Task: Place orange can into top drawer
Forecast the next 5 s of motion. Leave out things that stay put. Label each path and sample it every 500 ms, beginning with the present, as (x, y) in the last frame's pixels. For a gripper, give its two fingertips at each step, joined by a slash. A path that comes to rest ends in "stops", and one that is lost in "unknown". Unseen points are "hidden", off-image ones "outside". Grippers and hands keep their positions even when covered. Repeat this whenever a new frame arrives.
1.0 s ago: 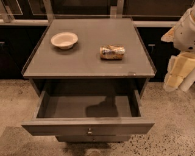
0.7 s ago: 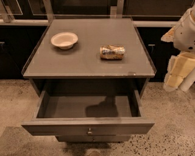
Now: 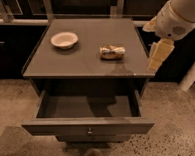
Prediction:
orange can: (112, 52) (112, 52) (112, 52) (112, 52) (112, 52) (112, 52) (112, 52) (112, 52) (112, 51) (114, 52) (122, 47)
robot gripper with yellow fingers: (151, 71)/(144, 29) (141, 68)/(136, 29) (131, 65)/(127, 29) (125, 62)/(124, 29) (127, 58)/(129, 30) (118, 61)/(121, 36) (114, 60)/(117, 41) (113, 57)/(115, 45) (113, 56)/(115, 45) (116, 57)/(117, 45) (123, 53)/(127, 41)

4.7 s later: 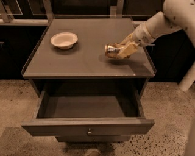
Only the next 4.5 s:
orange can: (118, 51) (125, 45) (126, 53) (125, 69) (124, 84) (116, 96) (112, 100) (109, 100) (109, 100) (111, 100)
robot gripper with yellow fingers: (119, 56)/(121, 44) (125, 52)/(130, 39) (125, 60)/(133, 47) (124, 75)/(132, 63) (122, 89)/(131, 80) (114, 101)/(122, 93) (110, 104)/(118, 97) (106, 105)/(115, 97) stops

